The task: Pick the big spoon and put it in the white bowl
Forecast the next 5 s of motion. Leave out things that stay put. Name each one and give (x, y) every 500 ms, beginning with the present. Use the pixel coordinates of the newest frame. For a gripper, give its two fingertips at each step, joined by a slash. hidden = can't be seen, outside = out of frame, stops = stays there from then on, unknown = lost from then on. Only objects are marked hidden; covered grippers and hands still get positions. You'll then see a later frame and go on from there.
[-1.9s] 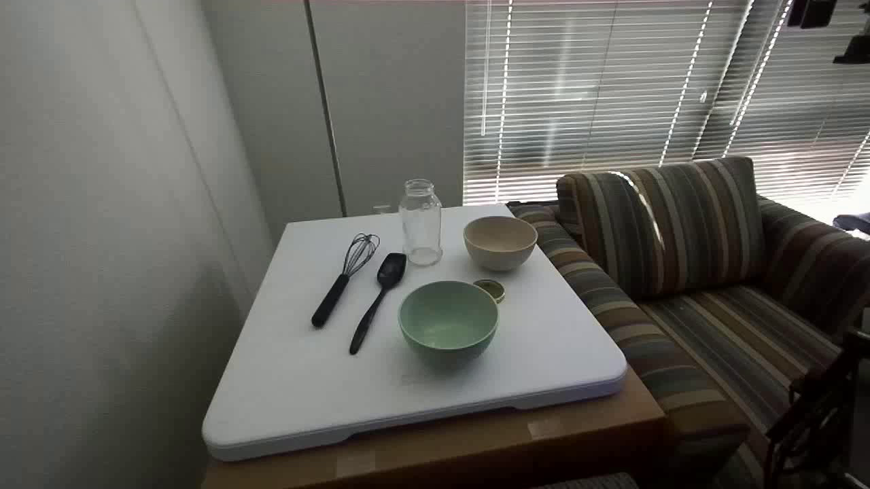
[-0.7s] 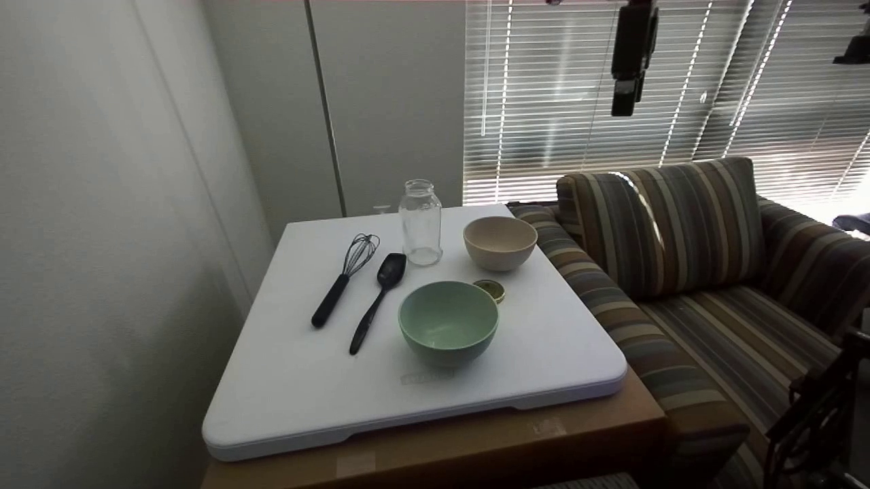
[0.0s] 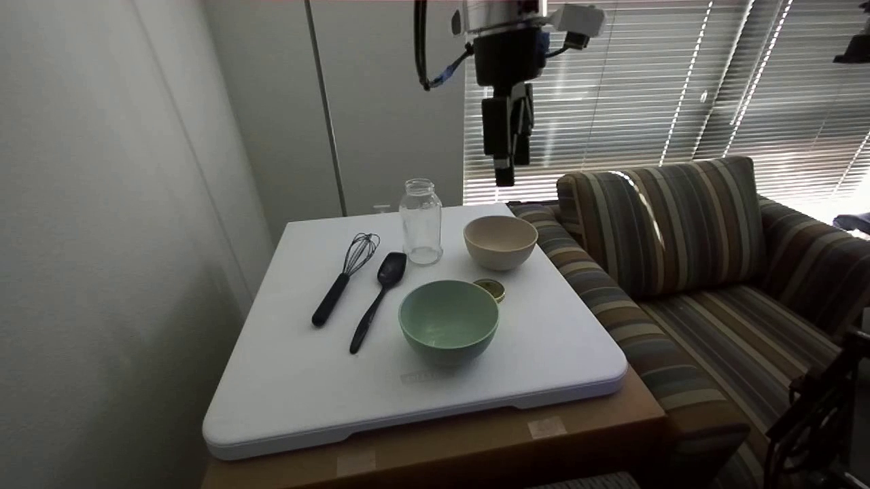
black spoon: (379, 295) (379, 295) (379, 295) (379, 295) (379, 295) (379, 295) (379, 295) (379, 295) (375, 295) (370, 295) (360, 284)
gripper: (519, 162)/(506, 183) (507, 166)/(491, 186) (464, 183)/(432, 198) (398, 254)/(356, 275) (360, 332)/(308, 359) (362, 333)/(305, 345) (373, 322)/(321, 323) (388, 318)/(339, 314) (386, 322)/(355, 323) (374, 327)/(363, 328) (363, 316)/(352, 317)

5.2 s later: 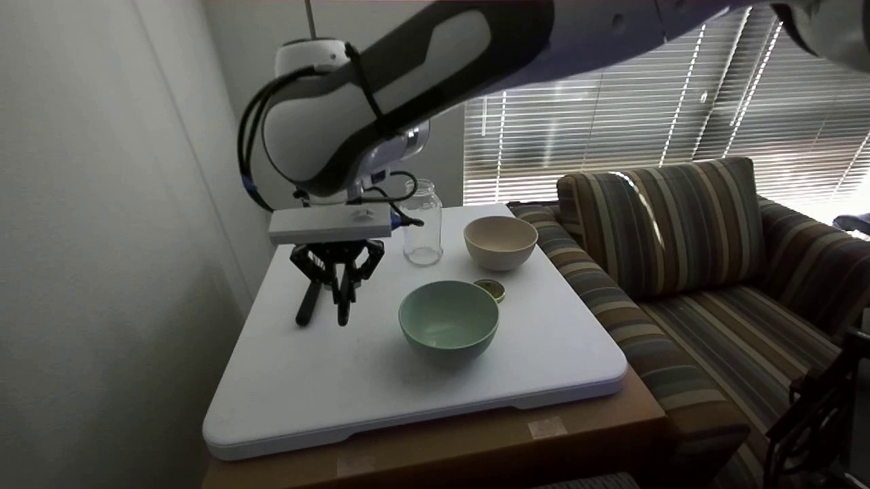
black spoon: (349, 268) (314, 200) (260, 98) (265, 50) (270, 1) (280, 33) (288, 50) (290, 71) (287, 99) (353, 129) (437, 147)
gripper: (352, 299)/(340, 300) (313, 244)/(299, 244) (247, 141)/(231, 134) (250, 19)/(238, 4) (250, 3)/outside (249, 32)/(239, 18) (258, 22)/(249, 11) (258, 40)/(250, 31) (256, 70)/(251, 66) (320, 98)/(314, 97) (426, 122)/(417, 121)

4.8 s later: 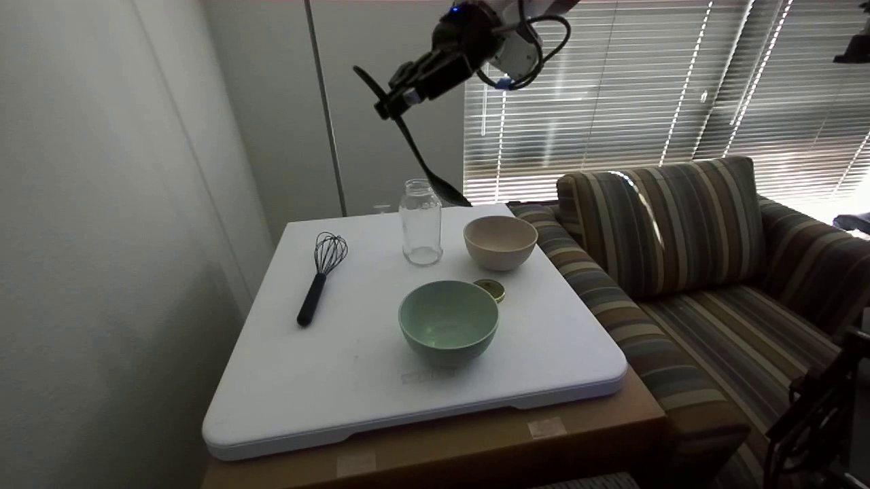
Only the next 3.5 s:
black spoon: (413, 145) (467, 149) (465, 168) (473, 192) (487, 217) (483, 235) stops
gripper: (389, 117)/(381, 116) (459, 125)/(449, 122) (458, 148)/(451, 142) (462, 177)/(455, 171) (479, 205)/(473, 200) (483, 207)/(467, 193) (481, 193)/(458, 173) (475, 158)/(436, 143)

